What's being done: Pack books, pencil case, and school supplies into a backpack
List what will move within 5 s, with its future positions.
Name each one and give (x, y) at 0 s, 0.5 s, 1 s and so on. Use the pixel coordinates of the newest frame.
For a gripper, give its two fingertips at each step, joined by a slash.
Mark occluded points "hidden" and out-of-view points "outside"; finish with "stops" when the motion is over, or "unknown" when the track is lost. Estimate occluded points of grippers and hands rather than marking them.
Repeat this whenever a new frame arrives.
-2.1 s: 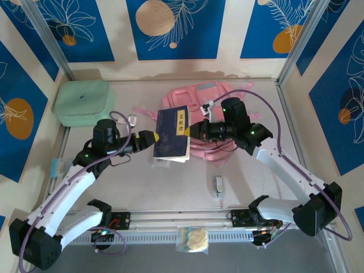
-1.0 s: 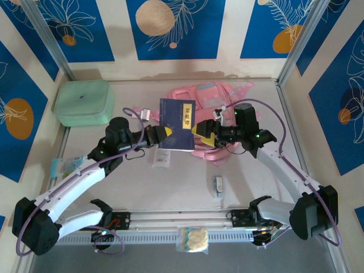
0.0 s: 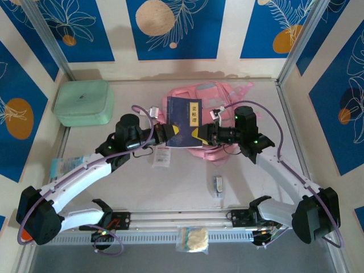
dark blue book: (184, 122) (189, 123) (222, 123) (232, 127) (242, 130) (251, 133) (239, 139) (216, 133) (209, 121) (207, 119) (206, 117)
left gripper: (179, 130)/(179, 131) (183, 131)/(181, 136) (191, 136)/(189, 142) (198, 137)/(196, 141) (205, 138)/(204, 140) (212, 138)/(211, 139) (208, 119)/(207, 120) (206, 110)/(205, 111) (205, 107)/(204, 108) stops
right gripper: (192, 134)/(193, 135) (197, 134)/(198, 135) (225, 134)/(226, 135) (234, 136)/(235, 138) (242, 139)/(243, 141) (250, 142)/(251, 144) (239, 147)/(241, 149) (220, 139)/(222, 142) (212, 130)/(215, 134) (210, 140)/(212, 142) (214, 123)/(216, 125)

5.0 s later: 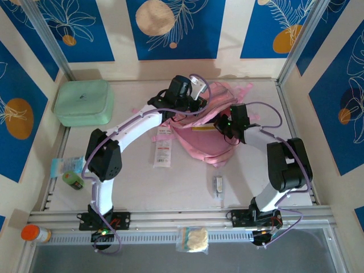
pink backpack: (204, 120) (204, 121) (203, 121) (203, 121) (203, 121) (203, 121) (204, 121) (208, 120) (213, 120) (217, 119) (217, 118)
long white plastic packet: (163, 147) (163, 147) (163, 147) (163, 147) (163, 147) (163, 147) (163, 147) (164, 149) (164, 152) stops
left gripper: (205, 105)/(204, 106) (207, 107)/(206, 109) (195, 107)/(191, 113) (170, 117)/(169, 122) (169, 114)/(168, 120) (168, 116)/(167, 119) (168, 117)/(167, 118) (173, 120)/(173, 122) (180, 125)/(179, 127) (185, 129)/(185, 131) (185, 129)/(184, 131)
right gripper: (214, 123)/(216, 125) (220, 133)/(221, 135) (214, 151)/(216, 152) (198, 156)/(200, 158) (197, 155)/(199, 157) (197, 154)/(199, 156) (200, 153)/(202, 154) (198, 150)/(200, 153) (194, 148)/(196, 151) (189, 143)/(191, 147) (187, 137)/(190, 141)

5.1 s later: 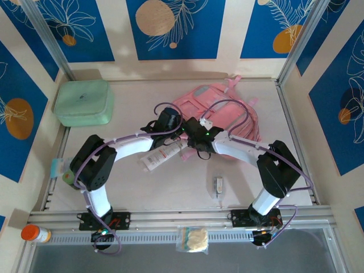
left gripper: (185, 129)/(184, 131) (185, 129)/(184, 131) (186, 127)/(185, 129) (186, 126)/(186, 127) (187, 125)/(186, 127) (187, 125)/(186, 126) (189, 126)/(188, 128) (188, 127)/(187, 129) (186, 127)/(185, 128) (184, 125)/(184, 127) (181, 123)/(180, 124)
right gripper: (187, 136)/(191, 140) (191, 138)/(192, 140) (191, 137)/(193, 139) (192, 136)/(194, 138) (192, 136)/(194, 138) (193, 135)/(194, 137) (197, 139)/(199, 141) (211, 146)/(212, 148) (212, 146)/(214, 147) (211, 144)/(212, 145) (210, 143)/(211, 145)

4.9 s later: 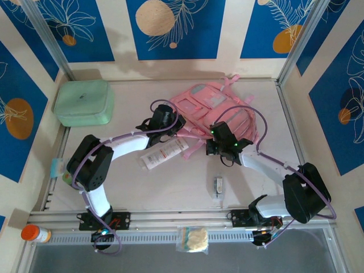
pink backpack: (215, 116) (207, 116) (203, 117) (202, 117) (202, 117) (197, 120) (193, 121) stops
left gripper: (183, 125)/(183, 126) (173, 116)/(172, 117) (174, 120)/(172, 129) (189, 133)/(185, 148) (196, 143)/(193, 148) (182, 144)/(181, 145) (169, 138)/(168, 141) (182, 144)/(180, 152) (181, 145)/(179, 151) (179, 147)/(177, 150) (172, 145)/(171, 146)
right gripper: (209, 142)/(211, 144) (211, 146)/(212, 148) (210, 147)/(211, 148) (208, 146)/(210, 148) (207, 147)/(209, 148) (210, 149)/(211, 151) (204, 147)/(206, 149) (202, 147)/(204, 149) (201, 146)/(202, 148) (199, 146)/(201, 147) (202, 142)/(204, 144)

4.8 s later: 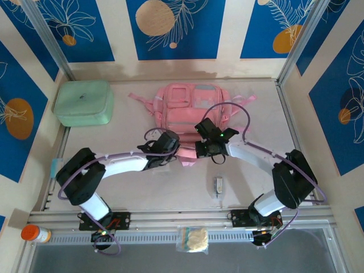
pink backpack: (192, 120) (189, 119) (190, 117) (195, 115) (208, 116) stops
left gripper: (178, 148)/(177, 150) (163, 140)/(162, 142) (160, 135)/(159, 137) (162, 130)/(161, 131) (169, 117)/(167, 121) (181, 128)/(177, 136) (183, 138)/(181, 142) (180, 131)/(177, 139) (214, 135)/(210, 143) (208, 141)/(206, 145) (202, 143)/(201, 144)
right gripper: (198, 145)/(200, 147) (208, 138)/(210, 140) (216, 131)/(218, 133) (222, 128)/(223, 129) (219, 139)/(220, 140) (213, 140)/(214, 142) (218, 139)/(219, 141) (221, 138)/(224, 143) (225, 126)/(236, 138) (226, 126)/(231, 131) (227, 126)/(228, 128)

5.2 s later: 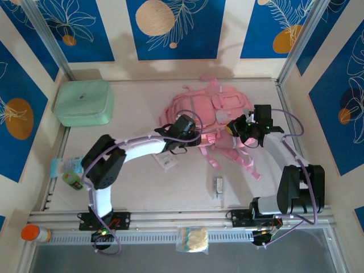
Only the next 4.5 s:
pink backpack: (209, 117) (209, 117) (209, 117) (209, 117) (208, 119) (203, 121) (201, 120) (200, 118) (210, 117) (209, 118)
left gripper: (200, 140)/(198, 142) (225, 137)/(222, 146) (231, 134)/(228, 143) (230, 137)/(228, 139) (215, 139)/(214, 140) (199, 140)/(198, 141) (198, 139)/(197, 141) (199, 140)/(198, 142) (200, 143)/(199, 145) (204, 141)/(202, 143)
right gripper: (226, 128)/(228, 130) (228, 126)/(230, 128) (229, 126)/(230, 128) (229, 127)/(230, 128) (227, 128)/(229, 130) (229, 119)/(232, 122) (210, 132)/(217, 142) (213, 130)/(215, 132) (232, 123)/(234, 125) (214, 129)/(221, 143)

